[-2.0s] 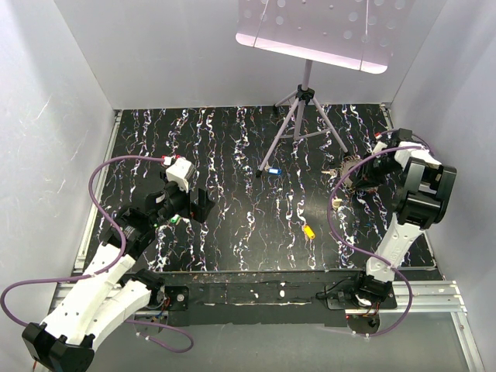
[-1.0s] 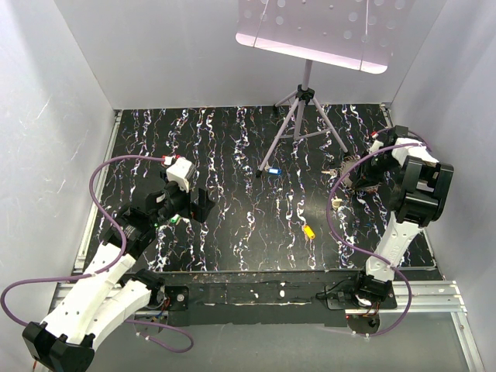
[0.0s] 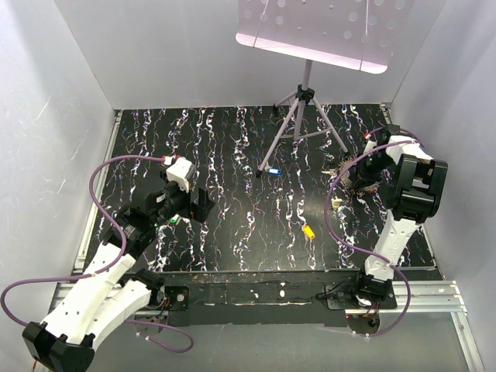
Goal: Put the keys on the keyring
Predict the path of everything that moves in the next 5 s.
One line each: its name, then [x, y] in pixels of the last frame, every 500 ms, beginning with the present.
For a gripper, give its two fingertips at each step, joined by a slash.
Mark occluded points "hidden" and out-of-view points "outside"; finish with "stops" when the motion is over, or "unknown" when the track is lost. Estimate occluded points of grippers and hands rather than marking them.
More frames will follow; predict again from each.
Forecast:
large metal keyring: [360, 175] [360, 176] [359, 180] [359, 178] [348, 169] [304, 188] [259, 229] [245, 240] [242, 243] [244, 240] [238, 234]
robot's left gripper: [190, 190]/[214, 202] [190, 190]/[214, 202] [189, 190]/[214, 201] [189, 189]/[214, 201] [188, 189]/[213, 201] [181, 186]/[207, 199] [163, 182]/[192, 192] [155, 182]/[186, 188] [167, 183]/[195, 193] [196, 194]/[216, 209] [214, 205]/[224, 221]
robot's right gripper: [352, 189]/[354, 189] [354, 187]/[354, 187] [369, 169]/[369, 169] [371, 160]/[371, 160] [365, 153]/[365, 153] [317, 157]/[317, 157] [269, 195]/[269, 195] [248, 210]/[248, 210] [243, 217]/[243, 217] stops

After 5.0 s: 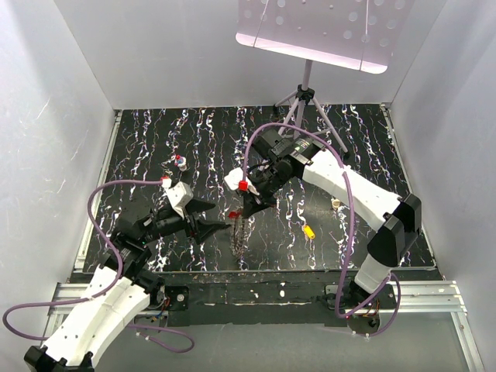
large metal keyring: [238, 234] [239, 225] [244, 225] [243, 229] [240, 232] [238, 232] [234, 231] [235, 229] [231, 231] stops
robot's left gripper: [216, 206]/[225, 222] [223, 210]/[228, 222] [225, 208]/[229, 218] [227, 210]/[230, 217] [228, 210]/[230, 215] [228, 210]/[230, 213] [228, 209]/[229, 212] [226, 208]/[228, 211] [226, 208]/[228, 210] [227, 209]/[228, 210] [223, 211]/[223, 211]
robot's right gripper: [244, 217]/[244, 217] [238, 215]/[238, 215] [235, 213]/[235, 213] [233, 212]/[233, 212] [231, 210]/[231, 210] [229, 208]/[229, 208] [227, 207]/[227, 207] [226, 207]/[226, 207] [226, 208]/[226, 208] [226, 208]/[226, 208] [227, 210]/[224, 203]

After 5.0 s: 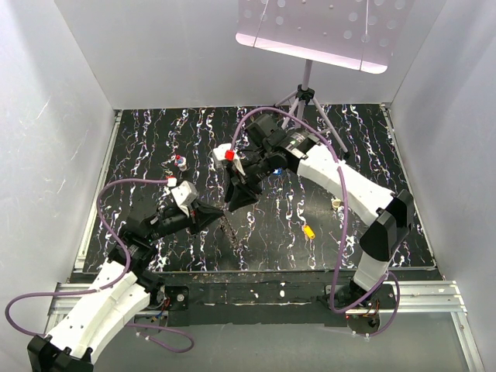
large metal keyring: [230, 232] [228, 233] [226, 234] [229, 239] [231, 242] [231, 243] [230, 243] stops
robot's left gripper: [223, 211]/[223, 212] [224, 218]/[224, 218] [224, 219]/[225, 219] [226, 224]/[226, 224] [227, 227]/[227, 228] stops
robot's right gripper: [229, 209]/[225, 201] [248, 215]/[243, 205] [252, 223]/[246, 209] [235, 229]/[229, 219] [238, 230]/[232, 221] [235, 231]/[230, 224] [234, 236]/[229, 230] [234, 231]/[229, 224] [233, 231]/[228, 224] [231, 234]/[228, 229] [231, 234]/[227, 228]

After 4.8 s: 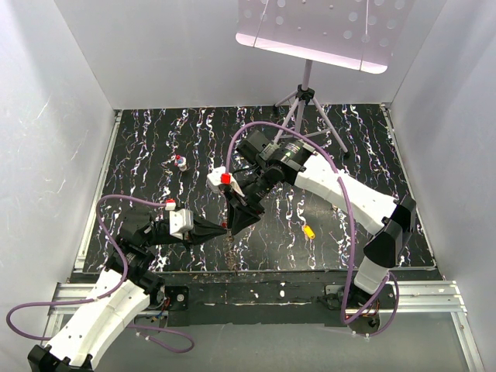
large metal keyring: [229, 247] [230, 245] [230, 243] [230, 243] [230, 243] [230, 242] [227, 238] [224, 233] stops
robot's left gripper: [227, 229]/[227, 230] [227, 227]/[227, 228] [227, 227]/[227, 228] [227, 225]/[227, 226] [226, 226]/[226, 227] [223, 228]/[223, 229] [221, 221]/[221, 222] stops
robot's right gripper: [231, 234]/[227, 229] [230, 232]/[226, 227] [231, 226]/[227, 221] [231, 228]/[228, 223] [231, 229]/[228, 222] [257, 210]/[251, 197] [261, 210]/[256, 198] [260, 210]/[255, 199] [279, 206]/[276, 193] [296, 208]/[299, 193] [299, 206]/[302, 190]

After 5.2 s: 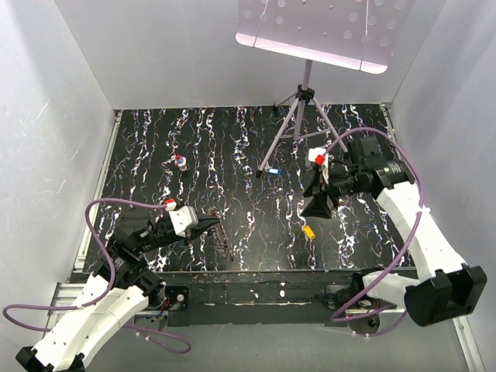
robot's right gripper: [301, 214]/[302, 196] [307, 231]/[308, 213] [307, 228]/[310, 217] [303, 224]/[309, 219] [303, 225]/[308, 222] [303, 223]/[307, 222] [303, 224]/[306, 222] [302, 225]/[304, 223] stops

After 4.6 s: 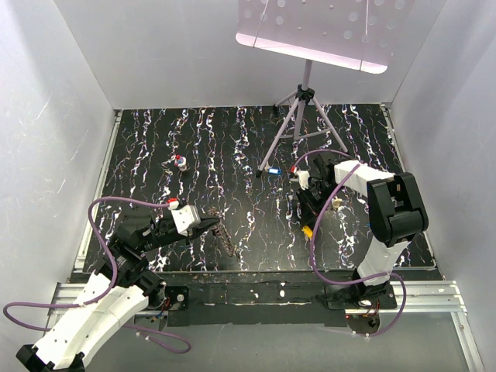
large metal keyring: [222, 232] [223, 232] [224, 232] [225, 231] [223, 232] [222, 233] [223, 233] [224, 233] [224, 233] [222, 232] [232, 230]
key with yellow tag: [308, 230] [307, 231] [306, 231] [306, 231] [299, 224] [292, 196] [296, 200] [300, 203] [299, 200] [290, 216] [276, 223]
robot's right gripper: [302, 224]/[302, 224] [302, 224]/[303, 224] [301, 225]/[302, 225] [301, 226]/[301, 226] [299, 216]/[299, 216] [297, 189]/[297, 189] [299, 188]/[299, 188] [297, 196]/[297, 196] [297, 192]/[297, 192] [286, 210]/[286, 210] [271, 221]/[271, 221]

